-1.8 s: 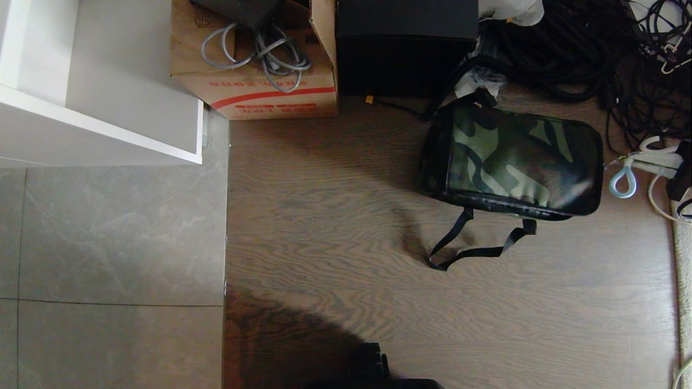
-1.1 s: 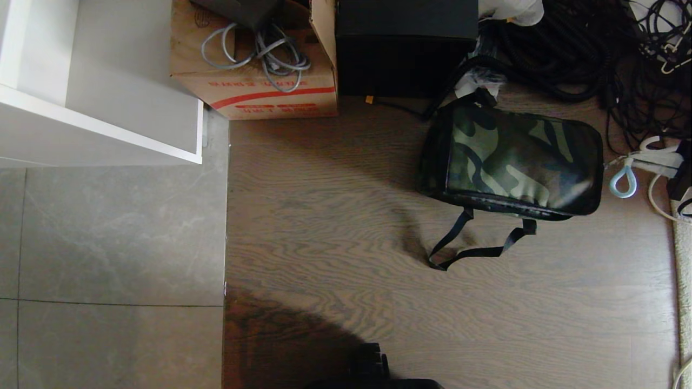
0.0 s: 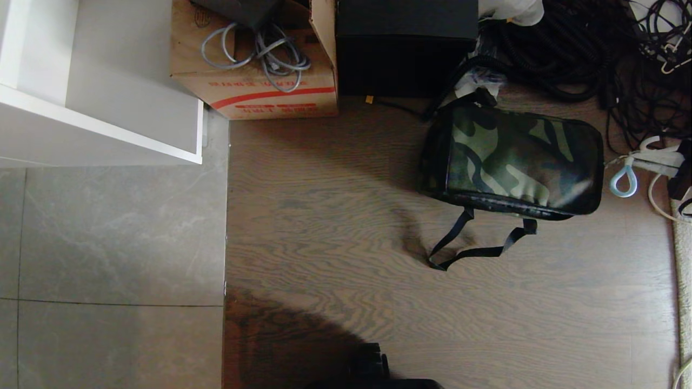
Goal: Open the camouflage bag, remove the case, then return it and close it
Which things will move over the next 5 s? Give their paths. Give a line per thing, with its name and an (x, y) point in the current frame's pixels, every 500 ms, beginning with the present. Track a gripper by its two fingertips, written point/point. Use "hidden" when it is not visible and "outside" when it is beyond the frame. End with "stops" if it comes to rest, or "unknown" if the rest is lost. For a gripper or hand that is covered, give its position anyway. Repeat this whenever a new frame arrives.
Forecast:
camouflage bag: (511, 164) (515, 173) (519, 188) (519, 188) (517, 185) stops
light blue zipper pull loop: (623, 180) (624, 181) (624, 179) (623, 179) (616, 175) (608, 172) (606, 170) (613, 171) (615, 169) hidden hidden
robot's right gripper: (637, 151)/(636, 152) (636, 151)/(635, 152) (636, 151)/(636, 152) (636, 150)/(636, 151) (632, 146)/(632, 147) (620, 139)/(619, 140) (618, 138)/(618, 139) (626, 138)/(626, 139) (629, 136)/(629, 137) (653, 130)/(639, 153) (677, 128)/(655, 163)

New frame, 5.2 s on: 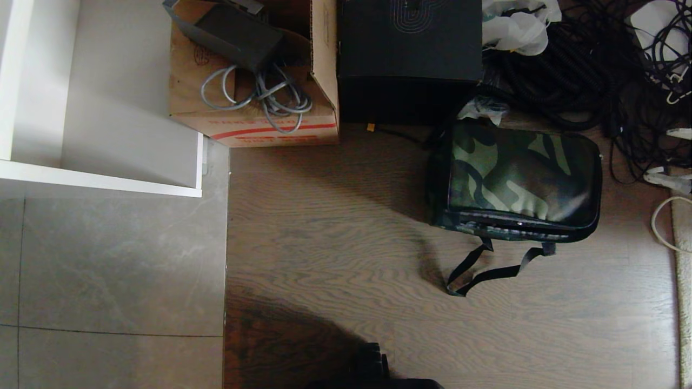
robot's right gripper: (676, 129)/(653, 168) (655, 136)/(631, 181) (646, 121)/(629, 157) (662, 141)/(643, 159) outside/(668, 131) (638, 155)/(655, 189) (621, 148)/(628, 183) (617, 127)/(608, 168) (599, 126)/(586, 168) (593, 128)/(579, 168) (581, 131)/(568, 171)

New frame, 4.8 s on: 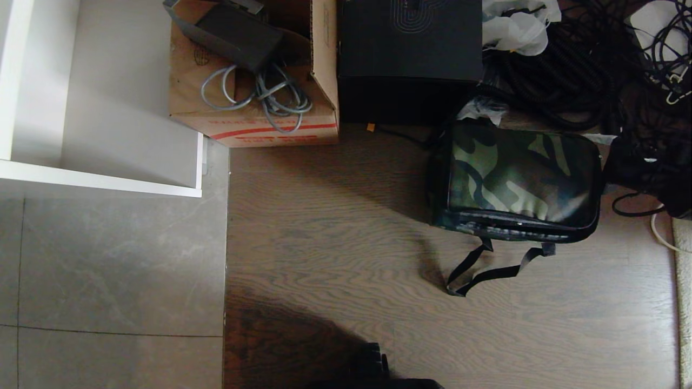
light blue zipper pull loop: hidden hidden hidden hidden (607, 120) (604, 103) (611, 86) (619, 81) hidden hidden hidden
robot's right gripper: (585, 131)/(572, 171) (582, 132)/(569, 171) (579, 141)/(575, 152) (607, 129)/(606, 130) (619, 112)/(618, 114) (615, 96)/(615, 97) (623, 67)/(622, 68) (644, 67)/(629, 86) (658, 92)/(632, 129) (621, 132)/(606, 172) (602, 177)/(613, 210)

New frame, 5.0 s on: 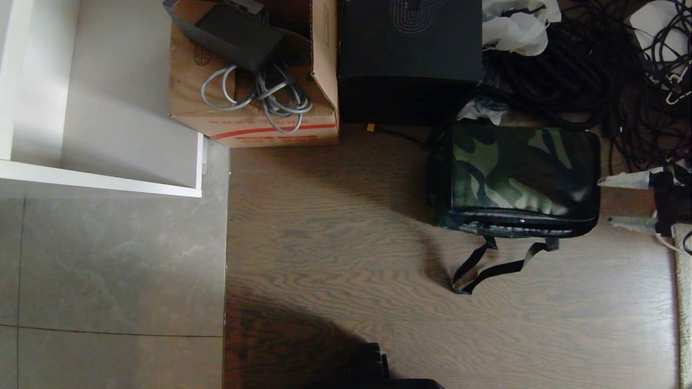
camouflage bag: (515, 179) (515, 179) (515, 179) (515, 179) (515, 179) (515, 179) (515, 174) (512, 153) (505, 160) (492, 177) (481, 193)
robot's right gripper: (602, 177)/(613, 210) (628, 222)/(644, 248) (637, 233)/(639, 239) (636, 239)/(636, 240) stops

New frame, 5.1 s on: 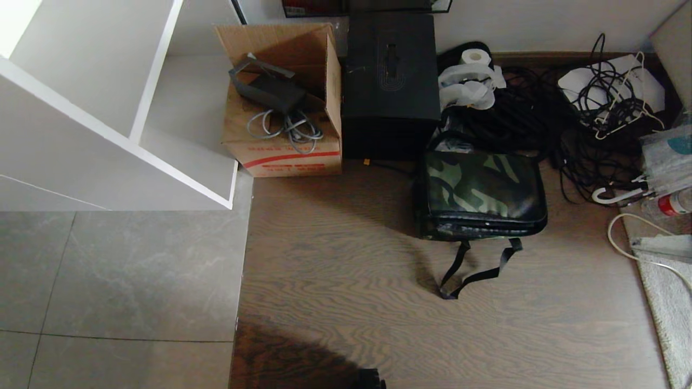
camouflage bag: (480, 196) (472, 212) (468, 221) (465, 227) stops
robot's right gripper: (632, 238)/(632, 239) (632, 238)/(632, 239) (633, 235)/(633, 236) (634, 242)/(634, 242) (670, 260)/(671, 261) outside outside outside outside outside outside

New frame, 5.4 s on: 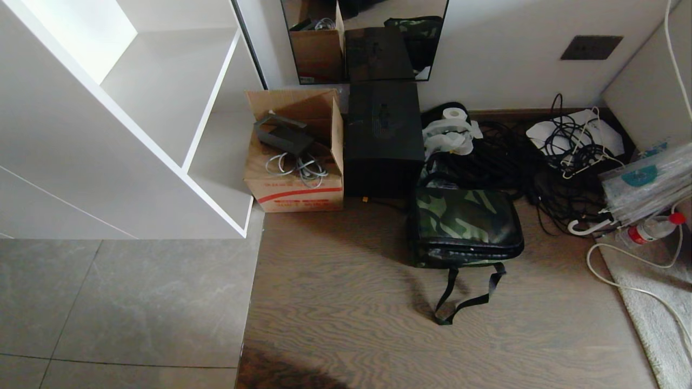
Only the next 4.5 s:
robot's right gripper: outside outside outside (672, 211)/outside (561, 203)/(601, 232) (493, 207)/(524, 232) (483, 234)/(520, 254) (470, 245)/(506, 263) (469, 244)/(505, 261) (474, 250)/(510, 266)

